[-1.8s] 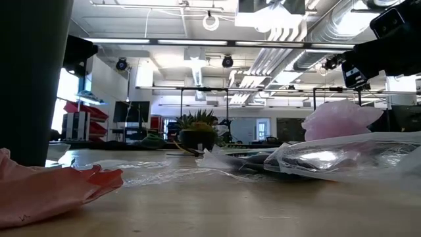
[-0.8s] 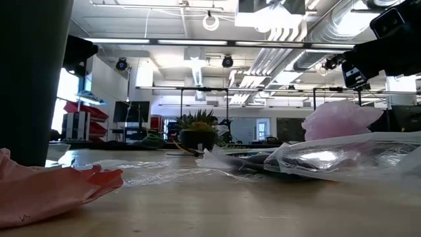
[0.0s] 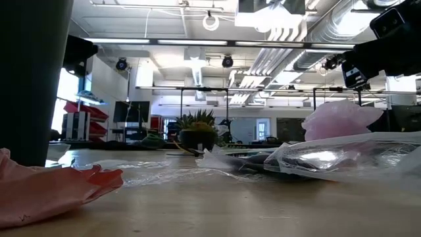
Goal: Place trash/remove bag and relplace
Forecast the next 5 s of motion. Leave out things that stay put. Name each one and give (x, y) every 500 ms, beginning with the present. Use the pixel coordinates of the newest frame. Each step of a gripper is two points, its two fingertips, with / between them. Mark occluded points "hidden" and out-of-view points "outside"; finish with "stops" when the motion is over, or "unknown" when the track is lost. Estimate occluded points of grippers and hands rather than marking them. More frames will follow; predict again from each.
left gripper: (98, 49)/(93, 44) (98, 49)/(93, 44) (98, 49)/(93, 44) (98, 49)/(93, 44) (98, 47)/(93, 43) (103, 29)/(99, 23) (110, 38)/(107, 31) (115, 56)/(113, 49) (117, 73)/(116, 66) (118, 83)/(118, 77) (118, 87)/(118, 81)
right gripper: (345, 54)/(355, 47) (345, 54)/(355, 47) (343, 53)/(355, 46) (337, 32)/(347, 22) (328, 36)/(334, 26) (327, 38)/(333, 29) outside outside (271, 147)/(266, 130) (273, 155)/(267, 141) (272, 161)/(269, 154)

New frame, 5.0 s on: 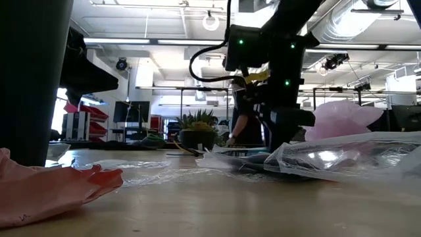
long teal cardboard box: (257, 155) (270, 140) (234, 28) hidden hidden hidden hidden hidden hidden hidden hidden
left gripper: (118, 87)/(118, 81) (116, 90)/(117, 83) (116, 94)/(116, 88) (111, 107)/(111, 100) (110, 114)/(111, 106) (116, 113)/(117, 106) (116, 115)/(117, 109) (116, 118)/(117, 111) (115, 120)/(117, 114) stops
right gripper: (272, 161)/(269, 154) (272, 149)/(270, 142) (232, 30)/(236, 23) outside outside outside outside outside outside outside outside

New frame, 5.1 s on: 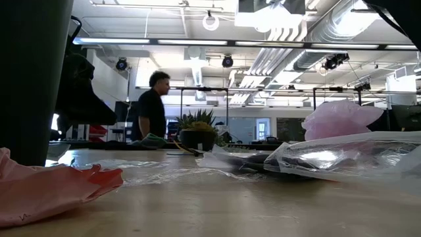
black trash bin with teal liner: (16, 72) (16, 72) (16, 72) (18, 72) (28, 70) (53, 38) (73, 37) (91, 45) (109, 54) (142, 65) (160, 67)
crumpled pink paper: (43, 188) (43, 188) (43, 188) (43, 188) (43, 188) (43, 188) (56, 188) (73, 187) (89, 186) (84, 187) (83, 188)
thin clear plastic film: (168, 173) (168, 173) (168, 173) (168, 173) (168, 173) (168, 173) (173, 170) (179, 166) (185, 163) (191, 165) (194, 166)

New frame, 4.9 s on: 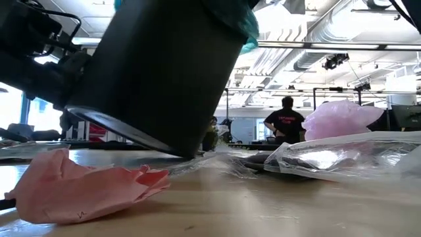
black trash bin with teal liner: (160, 67) (160, 68) (166, 74) (166, 74) (166, 74) (166, 74) (166, 74) (166, 74) (171, 74) stops
flat grey wrapper: (33, 152) (33, 152) (33, 152) (33, 152) (33, 152) (33, 152) (33, 152) (31, 155) (32, 157) (36, 158) (40, 158)
left gripper: (117, 121)/(118, 115) (118, 121)/(120, 115) (121, 120)/(122, 115) (117, 117)/(118, 111) (96, 107)/(95, 102) (68, 104)/(71, 99) (25, 133)/(31, 128) (25, 155)/(32, 150) (36, 160)/(45, 155) (45, 160)/(57, 155) (54, 159)/(68, 154)

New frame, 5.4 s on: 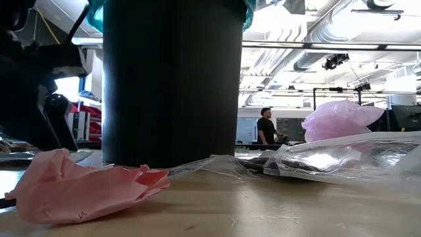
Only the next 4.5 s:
black trash bin with teal liner: (172, 74) (172, 74) (172, 74) (172, 74) (172, 74) (172, 74) (172, 74) (172, 74) (191, 82) (220, 92)
long teal cardboard box: hidden hidden hidden hidden hidden hidden hidden hidden (102, 136) (113, 140)
flat grey wrapper: (43, 158) (45, 136) (47, 115) hidden hidden hidden hidden hidden hidden (212, 127)
left gripper: (60, 159)/(78, 153) (65, 140)/(77, 135) (69, 122)/(75, 117) outside outside outside outside outside outside (118, 9)/(82, 5)

